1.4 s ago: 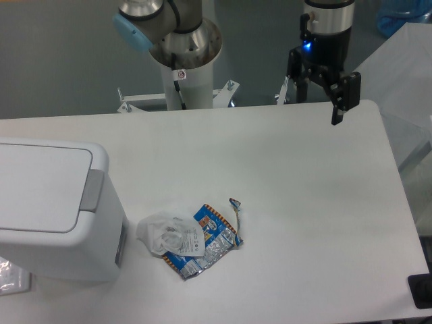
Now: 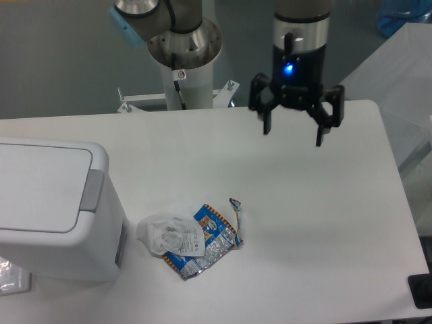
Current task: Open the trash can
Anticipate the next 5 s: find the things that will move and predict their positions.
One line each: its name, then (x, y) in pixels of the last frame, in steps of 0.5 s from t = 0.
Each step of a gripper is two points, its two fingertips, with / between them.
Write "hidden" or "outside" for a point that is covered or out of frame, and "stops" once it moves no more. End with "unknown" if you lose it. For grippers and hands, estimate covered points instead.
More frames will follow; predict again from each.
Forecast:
white trash can lid: (39, 188) (39, 188) (39, 188) (39, 188) (39, 188) (39, 188) (39, 188) (39, 188) (39, 188) (11, 165) hidden
gripper: (317, 143)/(269, 133) (275, 170)/(222, 167) (231, 176)/(176, 177) (189, 193)/(134, 192) (167, 199)/(112, 198) (149, 202)/(94, 199) (148, 202)/(93, 199) (148, 204)/(94, 202) (149, 205)/(95, 202) stops

